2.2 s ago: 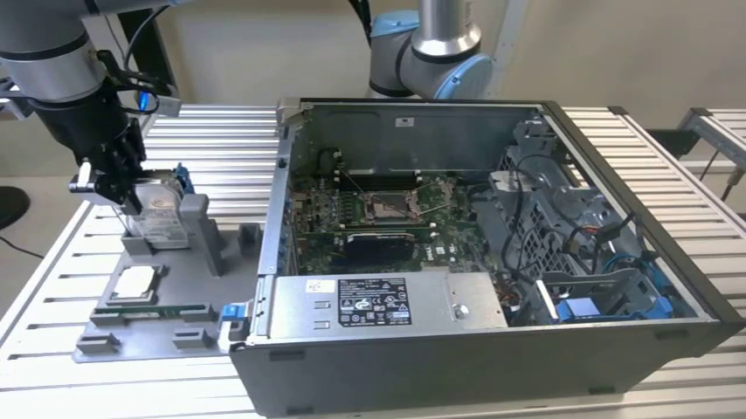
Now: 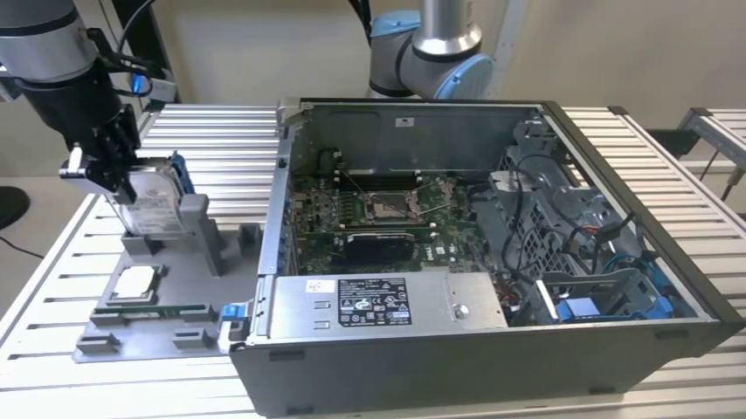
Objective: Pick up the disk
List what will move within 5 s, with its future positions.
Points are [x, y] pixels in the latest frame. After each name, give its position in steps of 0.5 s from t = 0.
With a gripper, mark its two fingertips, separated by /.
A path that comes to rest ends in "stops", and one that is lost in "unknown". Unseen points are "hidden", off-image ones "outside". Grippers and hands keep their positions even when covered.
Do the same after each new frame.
hard disk in blue caddy: [155, 200] [151, 189] [146, 177] [142, 166] [137, 155] [131, 141] [122, 123] [113, 103] [103, 81] [98, 71] [93, 60]
gripper: [133, 193]/[133, 193] [129, 185]/[129, 185] [123, 174]/[123, 174] [116, 160]/[116, 160] [108, 145]/[108, 145] [99, 129]/[99, 129] [90, 111]/[90, 111] [80, 92]/[80, 92] [69, 71]/[69, 71] [56, 49]/[56, 49] [50, 36]/[50, 36]

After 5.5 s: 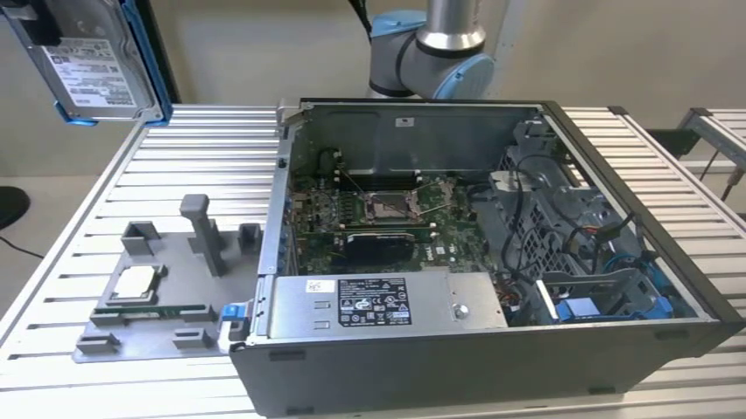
hard disk in blue caddy: [89, 49] [111, 49] [137, 49] [159, 49] [178, 49] [201, 49] [222, 49] [242, 50] [262, 53] [280, 56] [293, 60]
gripper: [58, 36]/[58, 36] [83, 37]/[83, 37] [109, 37]/[109, 37] [134, 37]/[134, 37] [159, 38]/[159, 38] [184, 38]/[184, 38] [207, 38]/[207, 38] [231, 39]/[231, 39] [248, 42]/[248, 42] [264, 45]/[264, 45] [277, 49]/[277, 49]

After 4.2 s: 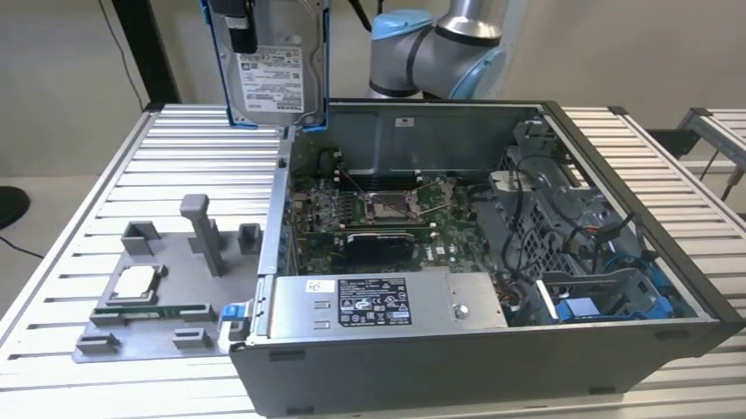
hard disk in blue caddy: [270, 54] [285, 58] [298, 62] [313, 67] [326, 73] [338, 77] [350, 82] [365, 87] [378, 92] [393, 98] [408, 104]
gripper: [255, 43]/[255, 43] [270, 47]/[270, 47] [282, 51]/[282, 51] [296, 55]/[296, 55] [308, 60]/[308, 60] [321, 65]/[321, 65] [334, 70]/[334, 70] [347, 75]/[347, 75] [361, 80]/[361, 80] [375, 86]/[375, 86] [390, 91]/[390, 91]

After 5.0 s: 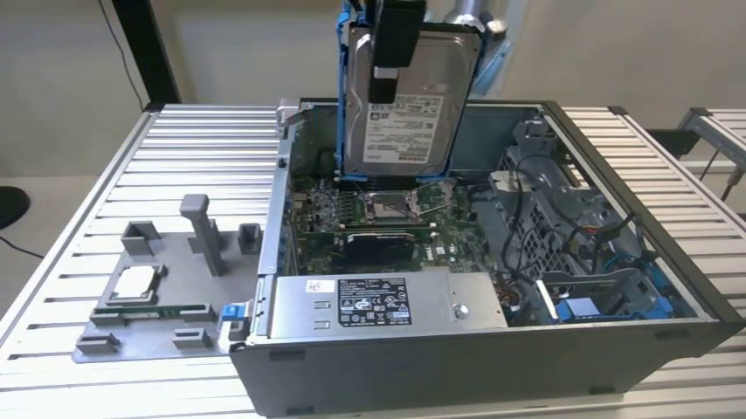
hard disk in blue caddy: [408, 104] [425, 109] [443, 115] [460, 121] [478, 127] [496, 133] [515, 139] [534, 145] [551, 151] [578, 157] [604, 163]
gripper: [390, 91]/[390, 91] [406, 97]/[406, 97] [423, 103]/[423, 103] [440, 109]/[440, 109] [459, 115]/[459, 115] [477, 121]/[477, 121] [496, 128]/[496, 128] [516, 135]/[516, 135] [536, 141]/[536, 141] [559, 146]/[559, 146] [585, 149]/[585, 149]

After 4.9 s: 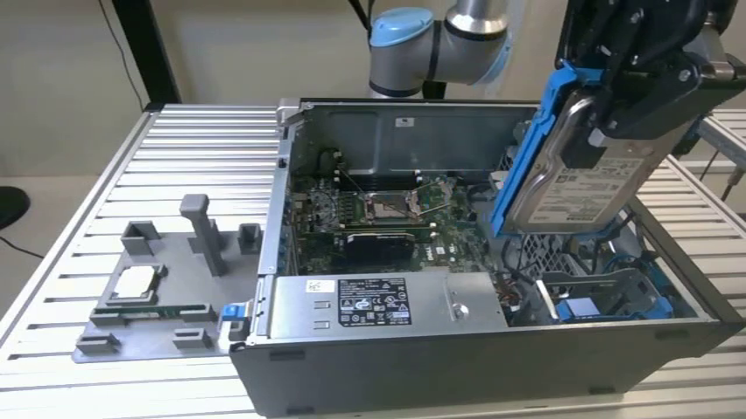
hard disk in blue caddy: [600, 162] [617, 168] [635, 173] [652, 179] [659, 187] [663, 195] [667, 204] [669, 208] stops
gripper: [580, 149]/[580, 149] [605, 153]/[605, 153] [629, 158]/[629, 158] [650, 165]/[650, 165] [663, 175]/[663, 175] [672, 187]/[672, 187] [675, 194]/[675, 194] stops

